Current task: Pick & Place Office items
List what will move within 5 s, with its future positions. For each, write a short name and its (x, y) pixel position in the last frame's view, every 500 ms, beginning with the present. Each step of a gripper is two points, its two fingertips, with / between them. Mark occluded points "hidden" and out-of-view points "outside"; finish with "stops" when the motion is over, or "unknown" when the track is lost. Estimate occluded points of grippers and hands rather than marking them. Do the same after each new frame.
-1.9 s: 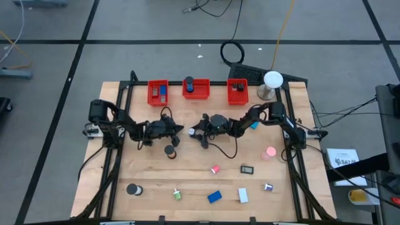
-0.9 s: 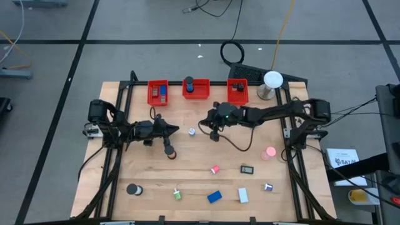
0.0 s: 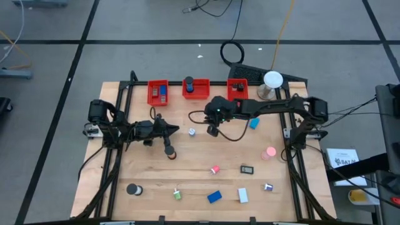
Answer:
robot's right gripper: (203, 121)/(204, 118) (200, 122)/(201, 117) (197, 120)/(199, 115) (196, 121)/(198, 114) (196, 122)/(198, 116) (196, 125)/(198, 117) (191, 129)/(193, 121) (189, 133)/(192, 125) (189, 133)/(190, 128) (190, 132)/(191, 128) (194, 119)/(196, 115)

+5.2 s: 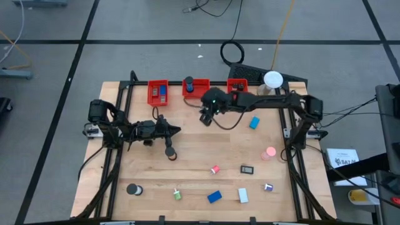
robot's left gripper: (181, 129)/(181, 130) (181, 129)/(181, 130) (181, 129)/(181, 130) (181, 129)/(181, 130) (181, 129)/(181, 130) (183, 128)/(184, 129) (184, 126)/(184, 127) (177, 127)/(178, 127) (173, 130)/(173, 131) (172, 124)/(172, 124) (170, 123)/(170, 123)
robot's right gripper: (201, 110)/(203, 106) (221, 93)/(225, 91) (233, 87)/(237, 86) (230, 90)/(234, 89) (229, 90)/(235, 89) (228, 86)/(234, 84) (229, 103)/(229, 102) (222, 111)/(222, 111) (222, 110)/(222, 110) (220, 110)/(220, 110) (232, 108)/(232, 108)

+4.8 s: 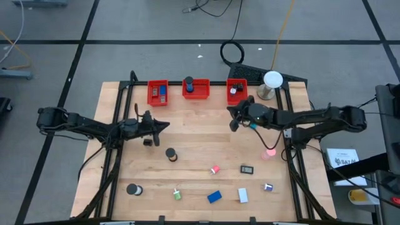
teal eraser: (254, 122) (254, 122) (254, 122) (254, 122) (254, 123) (254, 124) (244, 119) hidden (193, 128) stops
robot's right gripper: (227, 107)/(227, 107) (242, 108)/(243, 108) (250, 112)/(254, 111) (249, 116)/(261, 115) (251, 118)/(261, 119) (251, 121)/(259, 122) (236, 116)/(241, 115) (203, 120)/(207, 117) (191, 127)/(193, 122) (192, 125)/(194, 118) (210, 120)/(210, 120)

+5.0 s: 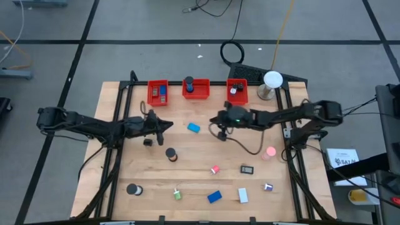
teal eraser: (194, 128) (194, 128) (194, 128) (194, 130) (187, 122) (170, 100) (159, 88) hidden hidden hidden hidden
robot's left gripper: (174, 123)/(174, 124) (183, 124)/(183, 125) (193, 122)/(193, 130) (195, 125)/(193, 135) (192, 127)/(191, 133) (174, 105)/(177, 110) (154, 90)/(159, 92) (154, 96)/(160, 97) (152, 96)/(157, 97) stops
robot's right gripper: (210, 120)/(210, 120) (220, 119)/(220, 119) stops

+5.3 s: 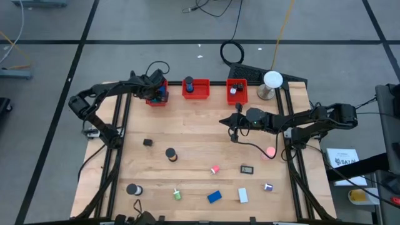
robot's left gripper: (150, 96)/(157, 98) (154, 92)/(155, 93) (155, 93)/(155, 93) (154, 92)/(154, 92) (155, 95)/(155, 95) (156, 94)/(156, 94) (156, 89)/(156, 89) (171, 101)/(171, 102) (167, 116)/(167, 116) stops

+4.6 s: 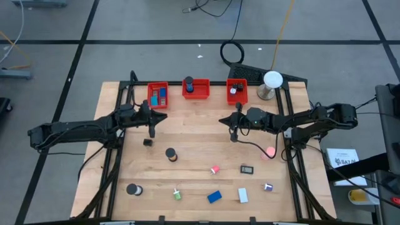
robot's right gripper: (219, 120)/(219, 120) (223, 120)/(223, 120) (242, 135)/(243, 133) (264, 151)/(273, 144) (266, 153)/(277, 147) (266, 153)/(272, 149) (245, 137)/(250, 131) (216, 121)/(219, 114) (208, 116)/(209, 109) (205, 116)/(207, 109) (207, 111)/(210, 101)

